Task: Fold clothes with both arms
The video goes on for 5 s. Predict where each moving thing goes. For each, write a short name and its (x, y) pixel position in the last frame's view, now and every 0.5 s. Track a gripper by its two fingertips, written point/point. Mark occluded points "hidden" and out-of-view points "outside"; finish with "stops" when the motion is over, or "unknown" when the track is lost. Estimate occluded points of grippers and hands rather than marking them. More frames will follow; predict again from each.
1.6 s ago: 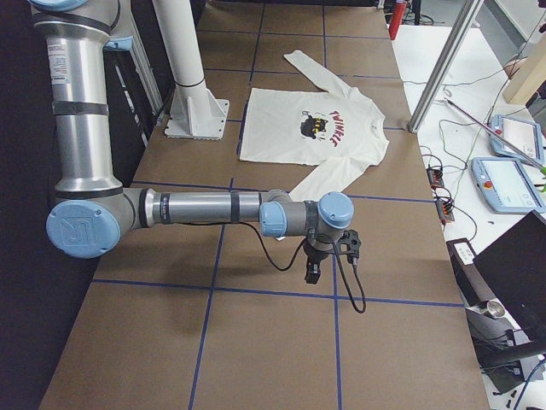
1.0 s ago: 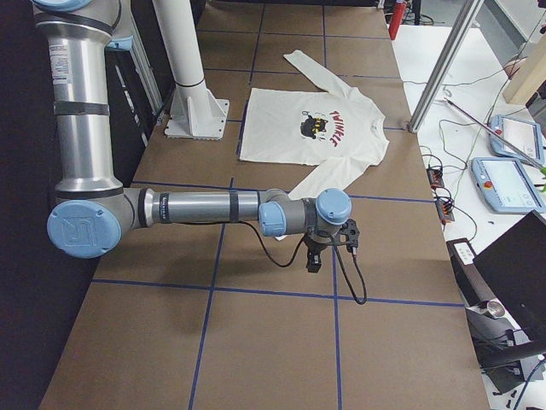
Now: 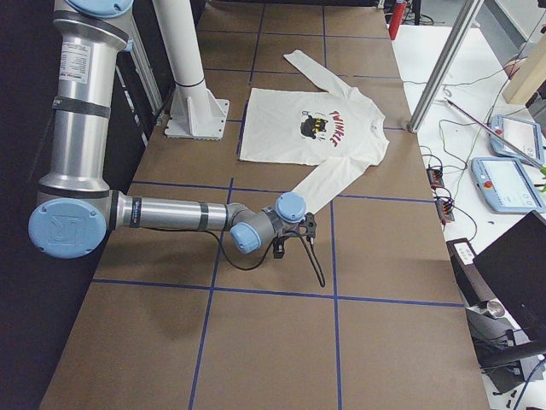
robot's left gripper: outside outside outside outside outside outside outside outside outside (314, 6)/(312, 11) (306, 31)/(306, 37)
robot's right gripper: (275, 227)/(276, 252) (279, 227)/(278, 248) (279, 230)/(278, 245) (280, 232)/(279, 241) (280, 232)/(280, 232) (300, 182)/(300, 183) (323, 112)/(323, 113) (321, 78)/(321, 78) (315, 78)/(315, 79) (327, 70)/(322, 82) (333, 88)/(328, 103)

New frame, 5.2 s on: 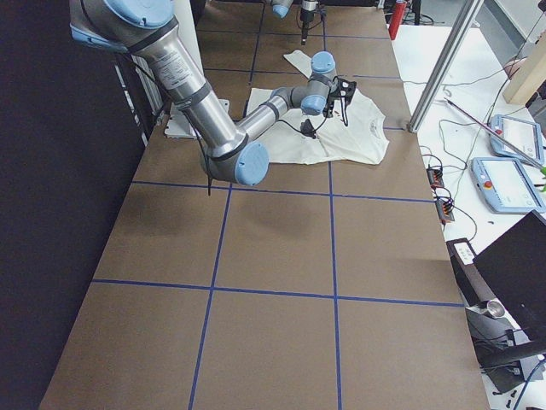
robot's left gripper: (303, 38)/(302, 45) (299, 46)/(299, 52) (298, 48)/(297, 53) (298, 48)/(298, 53) (299, 49)/(298, 53) (299, 51)/(298, 54) (300, 52)/(300, 52) (314, 53)/(314, 54) (332, 100)/(332, 100) (326, 138)/(326, 138) (323, 148)/(323, 148)
robot's right gripper: (337, 99)/(331, 115) (338, 113)/(334, 130) (338, 114)/(334, 131) (338, 113)/(333, 130) (337, 112)/(333, 130) (337, 113)/(332, 130) (337, 112)/(332, 129) (340, 122)/(334, 142) (329, 144)/(324, 166) (326, 149)/(320, 171) (324, 152)/(317, 175)

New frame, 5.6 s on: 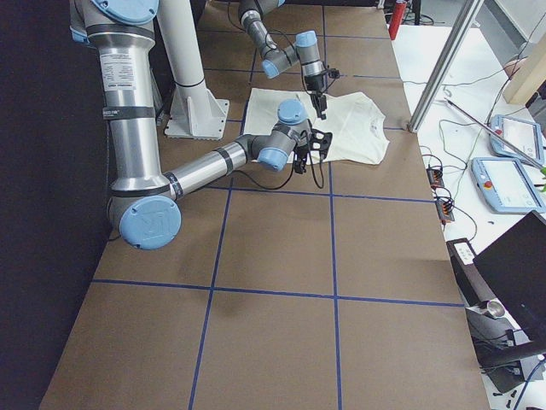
robot's left gripper: (321, 122)/(325, 124) (305, 91)/(307, 93) (299, 87)/(302, 89) (299, 88)/(302, 90) (299, 88)/(302, 91) (299, 90)/(302, 92) (295, 89)/(298, 91) (264, 88)/(268, 92) (251, 88)/(255, 93) stops
robot's right gripper: (313, 151)/(306, 172) (280, 135)/(271, 151) (247, 138)/(238, 151) (244, 150)/(236, 161) (244, 156)/(238, 164) (243, 159)/(243, 159) (244, 154)/(244, 154) stops

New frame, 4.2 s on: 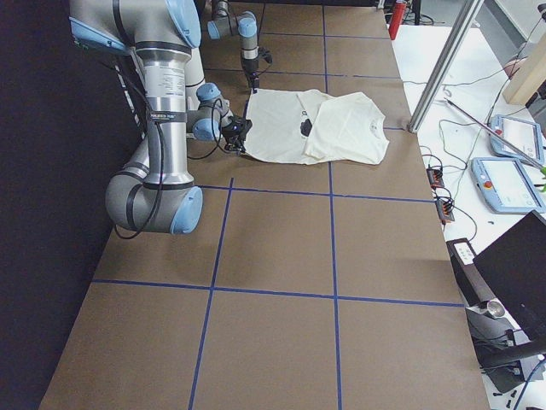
white long-sleeved shirt: (311, 127) (311, 127) (311, 126) (310, 125) (309, 124) (312, 123) (326, 124) (329, 123) stops
robot's left gripper: (250, 88)/(254, 94) (251, 87)/(254, 93) (250, 89)/(252, 92) (247, 83)/(247, 84) (236, 76)/(236, 76) (273, 77)/(273, 77) (315, 80)/(315, 80) (335, 80)/(335, 80) (339, 83)/(339, 83) (342, 82)/(342, 82) (343, 80)/(345, 81)
robot's right gripper: (244, 152)/(244, 152) (244, 152)/(244, 152) (244, 152)/(244, 152) (244, 148)/(244, 148) (234, 138)/(234, 139) (271, 138)/(271, 139) (323, 151)/(323, 151) (351, 149)/(351, 149) (359, 150)/(359, 151) (361, 156)/(361, 156) (361, 152)/(359, 157)

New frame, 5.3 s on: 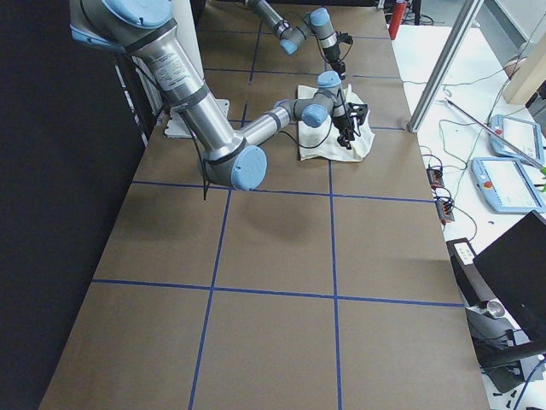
white long-sleeved shirt: (334, 123) (334, 123) (334, 123) (334, 123) (329, 124) (305, 133) (280, 141) (272, 143) (272, 143) (273, 143) (278, 139)
robot's left gripper: (341, 79)/(343, 81) (338, 79)/(341, 81) (338, 79)/(341, 81) (338, 79)/(341, 81) (338, 79)/(340, 81) (338, 79)/(340, 81) (334, 77)/(337, 78) (307, 83)/(314, 85) (285, 97)/(291, 102) stops
robot's right gripper: (354, 142)/(352, 150) (320, 146)/(315, 156) (307, 150)/(301, 161) (303, 152)/(299, 160) (299, 150)/(299, 150) (263, 135)/(263, 135) (207, 133)/(204, 138) (235, 123)/(226, 139) (269, 124)/(259, 141) (272, 127)/(262, 144) (272, 128)/(262, 145)

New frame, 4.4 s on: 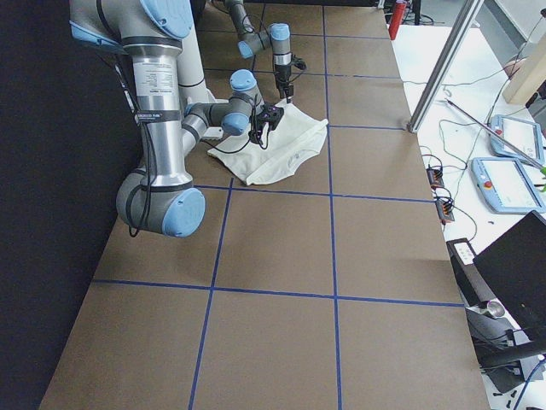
white long-sleeved shirt: (272, 143) (277, 140) (281, 136) (297, 128) (317, 119) (317, 120) (315, 121) stops
robot's left gripper: (282, 99)/(288, 104) (284, 100)/(288, 103) (292, 94)/(292, 94) (323, 87)/(323, 87) (359, 87)/(360, 87) (339, 76)/(344, 78) stops
robot's right gripper: (271, 126)/(262, 143) (272, 128)/(262, 145) (273, 129)/(263, 146) (277, 126)/(268, 143) (288, 115)/(278, 132) (289, 118)/(284, 134) (284, 122)/(285, 134) (277, 132)/(281, 143) (274, 147)/(281, 157) (279, 144)/(283, 156) (274, 130)/(270, 143)

